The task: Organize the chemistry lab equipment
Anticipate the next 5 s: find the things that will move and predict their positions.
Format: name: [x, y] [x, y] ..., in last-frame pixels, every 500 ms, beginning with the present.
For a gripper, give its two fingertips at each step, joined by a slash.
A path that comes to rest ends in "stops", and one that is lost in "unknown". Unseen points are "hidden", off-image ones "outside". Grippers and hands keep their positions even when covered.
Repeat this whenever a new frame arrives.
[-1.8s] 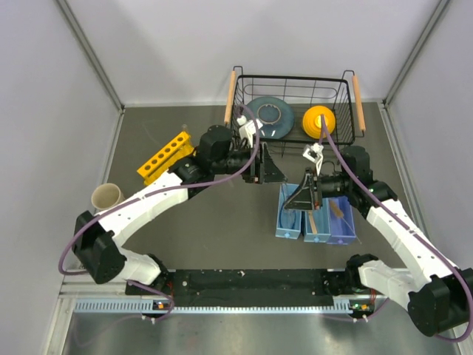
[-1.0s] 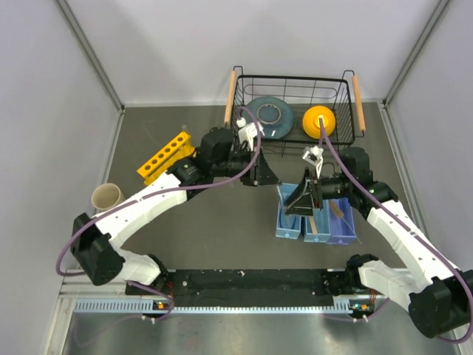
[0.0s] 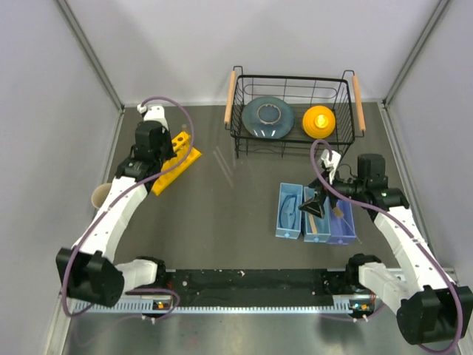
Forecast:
robot's left gripper: [165, 145]/[168, 144] [166, 132]/[169, 132] [167, 132]/[170, 132] [168, 132]/[171, 132] [167, 144]/[176, 143] [153, 141]/[176, 137] [151, 166]/[176, 161] [154, 189]/[178, 184] [153, 195]/[177, 190] [149, 194]/[173, 189] [149, 194]/[173, 189]
robot's right gripper: [299, 206]/[309, 186] [300, 205]/[310, 185] [300, 205]/[310, 185] [300, 205]/[310, 185] [300, 205]/[310, 185] [300, 205]/[311, 185] [287, 208]/[294, 185] [244, 204]/[251, 183] [225, 193]/[234, 180] [226, 189]/[232, 181] [228, 185]/[231, 182]

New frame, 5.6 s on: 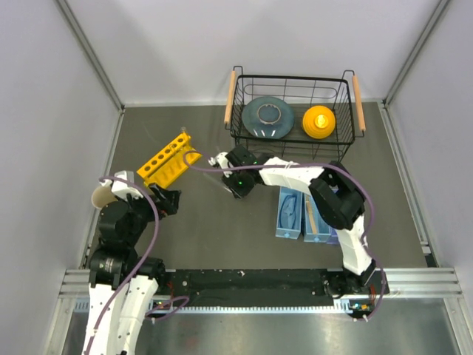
clear glass test tube: [219, 183] [230, 199] [230, 200] [222, 206] [221, 210] [221, 215] [205, 201] [161, 162] [158, 152] stops
robot's left gripper: [157, 195]/[179, 190] [191, 220]/[201, 208] [188, 219]/[199, 205] [193, 223]/[203, 207] [198, 214]/[206, 201] [205, 208]/[206, 206] [190, 187]/[193, 186] [153, 150]/[157, 149] [149, 139]/[154, 138] [154, 134]/[158, 134] [154, 134]/[158, 134]
robot's right gripper: [236, 197]/[237, 194] [251, 210]/[252, 207] [250, 211]/[253, 206] [244, 217]/[245, 214] [239, 226]/[239, 223] [240, 226]/[240, 224] [253, 225]/[252, 205] [291, 206]/[295, 181] stops

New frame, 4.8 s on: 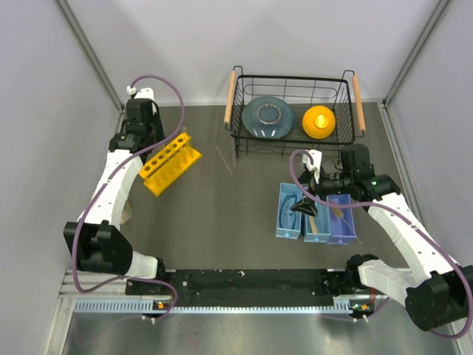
clear glass test tube: [160, 150] [160, 152] [160, 152] [161, 152] [161, 153] [163, 156] [164, 161] stops
robot's left gripper: [154, 134]/[159, 133] [156, 138]/[161, 137] [156, 138]/[161, 137] [154, 133]/[158, 133] [156, 140]/[160, 139] [160, 149]/[164, 148] [150, 153]/[170, 149] [138, 169]/[165, 163] [126, 187]/[154, 179] [122, 191]/[150, 183] [122, 192]/[150, 183]
robot's right gripper: [291, 207]/[296, 182] [291, 207]/[296, 182] [291, 207]/[296, 183] [291, 207]/[296, 183] [291, 207]/[296, 183] [291, 207]/[296, 183] [291, 208]/[296, 185] [283, 210]/[287, 188] [240, 208]/[245, 186] [223, 190]/[235, 176] [225, 179]/[232, 173]

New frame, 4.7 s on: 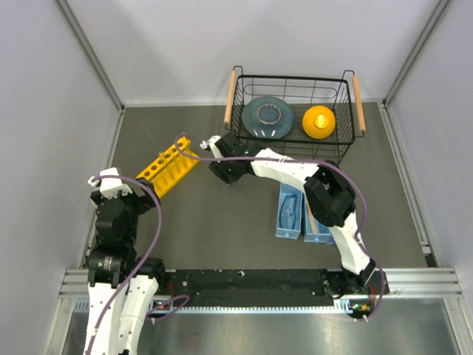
clear glass test tube: hidden hidden hidden hidden hidden [226, 199] [221, 207] [210, 201] [199, 196] hidden [154, 168]
robot's left gripper: [122, 192]/[150, 183] [122, 192]/[150, 183] [123, 192]/[150, 183] [123, 192]/[150, 183] [130, 191]/[157, 183] [184, 208]/[198, 197] [204, 212]/[209, 197] [208, 208]/[209, 204] [202, 202]/[203, 200] [154, 174]/[157, 173] [145, 162]/[148, 161]
robot's right gripper: [224, 183]/[233, 174] [227, 181]/[233, 175] [226, 179]/[232, 173] [225, 177]/[228, 174] [230, 192]/[232, 191] [244, 210]/[245, 208] [242, 221]/[243, 219] [241, 223]/[242, 221] [247, 230]/[251, 208] [285, 206]/[291, 182] [294, 208]/[302, 186]

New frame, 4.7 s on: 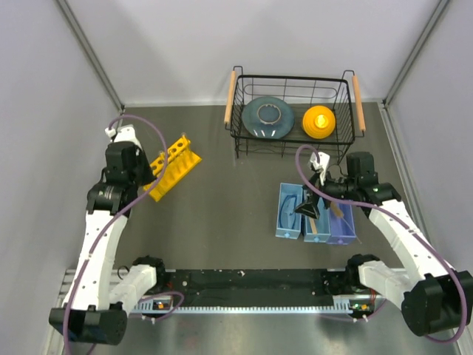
clear glass test tube: hidden [154, 168] [155, 165] [157, 164] [159, 166] [165, 164] stops
robot's left gripper: [146, 170]/[149, 170] [146, 157]/[149, 157] [147, 150]/[150, 149] [149, 151]/[152, 150] [152, 155]/[155, 155] [144, 164]/[162, 160] [149, 170]/[173, 167] [167, 186]/[189, 187] stops
robot's right gripper: [294, 209]/[302, 188] [294, 207]/[302, 186] [294, 207]/[302, 186] [295, 207]/[303, 185] [295, 207]/[303, 185] [295, 207]/[303, 185] [299, 179]/[305, 154] [288, 156]/[290, 133] [290, 149]/[291, 134] [294, 144]/[294, 144] [303, 146]/[303, 145]

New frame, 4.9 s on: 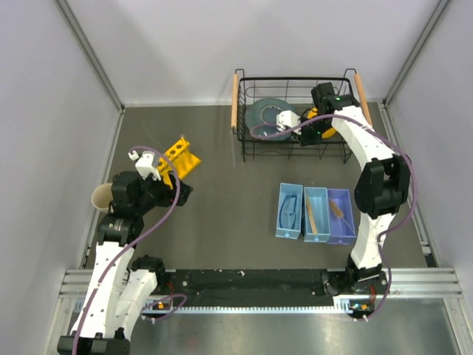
clear glass test tube: [233, 148] [233, 148] [233, 148] [233, 148] [233, 148] [233, 148] [228, 150] [221, 155] [226, 164] [244, 166] [253, 166]
black wire basket with wooden handles: [299, 115] [307, 117] [315, 120] [321, 122] stops
blue-grey plate: [271, 119] [278, 122] [285, 126] [290, 128] stops
orange-yellow bowl: [322, 122] [329, 123] [336, 125] [341, 126] stops
robot's left gripper: [170, 186]/[191, 187] [171, 187]/[192, 188] [180, 188]/[200, 188] [211, 167]/[235, 166] [226, 151]/[245, 150] [229, 159]/[238, 159] [229, 162]/[232, 162] [217, 172]/[220, 172] [227, 183]/[230, 184] [249, 188]/[251, 189] [257, 186]/[259, 187]
robot's right gripper: [302, 145]/[302, 145] [319, 150]/[319, 150] [332, 154]/[335, 138] [322, 160]/[338, 136] [305, 190]/[316, 172] [305, 188]/[316, 170] [304, 191]/[314, 172] [299, 199]/[304, 180] [266, 185]/[269, 170] [250, 176]/[254, 169] [249, 176]/[250, 175]

